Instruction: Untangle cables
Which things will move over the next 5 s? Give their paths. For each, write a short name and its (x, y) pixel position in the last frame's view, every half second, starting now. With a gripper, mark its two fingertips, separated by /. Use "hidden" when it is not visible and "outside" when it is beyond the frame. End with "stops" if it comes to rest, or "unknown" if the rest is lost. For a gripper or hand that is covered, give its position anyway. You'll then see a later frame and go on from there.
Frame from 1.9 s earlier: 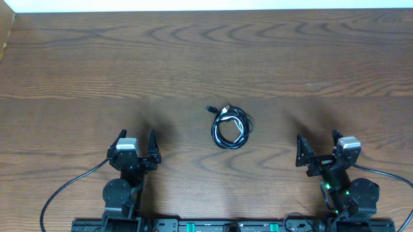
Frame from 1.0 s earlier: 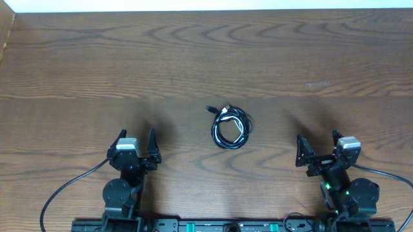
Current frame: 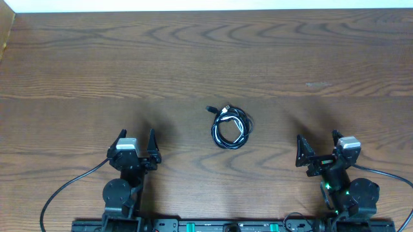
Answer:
white USB cable: (230, 126) (230, 126) (230, 126) (230, 126) (230, 126) (230, 126) (230, 127) (234, 129) (237, 131) (236, 131) hidden
black cable bundle: (232, 128) (232, 128) (232, 128) (232, 128) (232, 128) (232, 128) (231, 128) (235, 131) (238, 132) (237, 133) (232, 121)
robot's left gripper: (126, 130)/(152, 130) (126, 131)/(152, 130) (135, 125)/(160, 127) (159, 105)/(182, 109) (190, 128)/(210, 135) (206, 118)/(224, 129) (203, 113)/(217, 122) (212, 118)/(225, 128) (221, 126)/(231, 135) (222, 129)/(229, 136) (225, 134)/(226, 134)
robot's right gripper: (300, 135)/(331, 132) (298, 136)/(329, 130) (296, 130)/(327, 121) (291, 106)/(321, 104) (278, 116)/(305, 111) (273, 121)/(300, 113) (269, 124)/(295, 115) stops

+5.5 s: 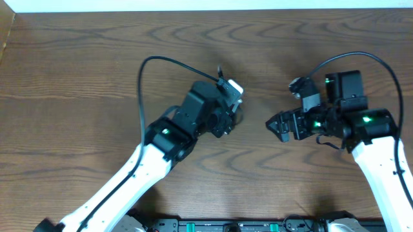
white USB cable: hidden (223, 133) (221, 141) (220, 145) (220, 145) (221, 140) (234, 115) (286, 104) (301, 98) (293, 95) (284, 93)
black cable bundle: (226, 110) (228, 127) (227, 140) (225, 143) (224, 142) (224, 141) (229, 140) (242, 145) (255, 147) (267, 145) (279, 144)
robot's left gripper: (229, 105)/(230, 106) (228, 102)/(229, 103) (189, 87)/(215, 100) (192, 103)/(217, 117) (157, 98)/(186, 98) (152, 106)/(180, 104) (151, 109)/(179, 107) (151, 109)/(180, 107) (152, 111)/(180, 110) stops
robot's right gripper: (268, 123)/(294, 114) (248, 130)/(275, 117) (256, 116)/(287, 111) (239, 134)/(266, 123) (223, 148)/(240, 127) (217, 141)/(217, 141) (254, 53)/(254, 53) (377, 22)/(377, 22) outside outside (317, 20)/(317, 20)

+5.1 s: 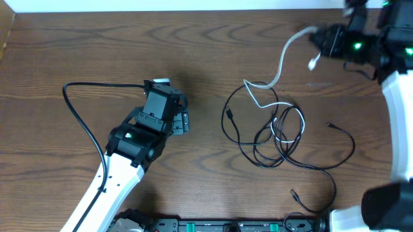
white USB cable: (282, 92) (268, 116) (268, 117) (268, 118) (267, 119) (267, 119) (266, 120) (265, 121) stops
robot's right gripper: (309, 41)/(309, 41) (279, 94)/(280, 93) (268, 97)/(283, 90) (267, 116)/(282, 107) (270, 114)/(275, 111) (268, 119)/(276, 115) (265, 120)/(274, 116) (257, 123)/(266, 117) (251, 119)/(259, 115) (254, 125)/(263, 121) (258, 122)/(258, 122)

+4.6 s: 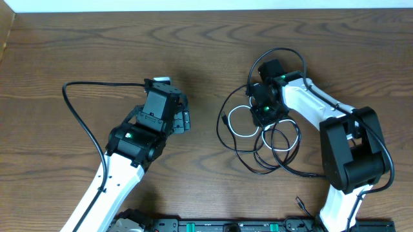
white USB cable: (264, 123) (264, 123) (264, 123) (264, 123) (264, 123) (264, 123) (264, 123) (264, 124) (263, 124) (287, 110) (326, 88)
robot's right gripper: (256, 124)/(262, 121) (259, 122)/(259, 122) (282, 47)/(282, 47) (280, 70)/(306, 64) (250, 124)/(269, 111) (249, 120)/(262, 107) (248, 122)/(258, 111) (243, 110)/(249, 105) (251, 118)/(251, 118) (294, 23)/(294, 23) outside

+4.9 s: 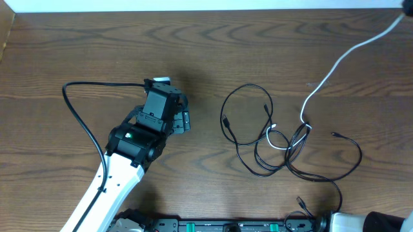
white USB cable: (326, 88) (324, 89) (321, 89) (320, 90) (319, 91) (318, 92) (315, 94) (305, 93) (267, 91) (233, 110) (233, 111)
black cable bundle: (284, 148) (284, 147) (284, 147) (284, 147) (284, 147) (281, 144) (272, 137) (256, 128) (215, 113) (211, 112) (209, 113)
robot's left gripper: (154, 110)/(182, 109) (159, 111)/(187, 111) (199, 114)/(221, 125) (237, 123)/(253, 136) (277, 144)/(289, 166) (278, 129)/(294, 148) (288, 132)/(289, 133) (249, 94)/(250, 95) (191, 83)/(192, 83) (194, 85)/(195, 85) (186, 89)/(187, 89)
robot's right gripper: outside outside (394, 23)/(394, 23) (390, 25)/(390, 25) (388, 28)/(388, 28) (385, 30)/(385, 30) (384, 32)/(384, 32) (386, 33)/(386, 33) (352, 31)/(387, 37) (283, 75)/(307, 59) (246, 111)/(259, 86)

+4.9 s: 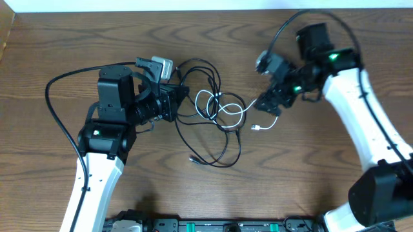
white USB cable: (233, 111) (233, 111) (233, 111) (232, 112) (235, 109) (250, 96) (320, 114) (387, 123) (385, 79) (388, 92) (392, 93)
black cable bundle: (209, 113) (208, 113) (208, 114) (208, 115) (209, 116) (211, 117) (212, 117) (213, 117) (215, 121) stops
robot's left gripper: (187, 88)/(188, 88) (185, 92)/(186, 92) (185, 96)/(186, 97) (187, 98)/(188, 99) (187, 99)/(188, 99) (187, 99)/(188, 99) (187, 100)/(188, 100) (186, 103)/(187, 103) (187, 107)/(188, 107) stops
robot's right gripper: (255, 106)/(269, 83) (232, 127)/(241, 99) (231, 122)/(239, 97) (228, 124)/(237, 103) (230, 113)/(230, 113) (260, 68)/(260, 68) (412, 42)/(412, 42) outside (404, 74)/(404, 74) (397, 97)/(397, 97) (399, 102)/(399, 102)

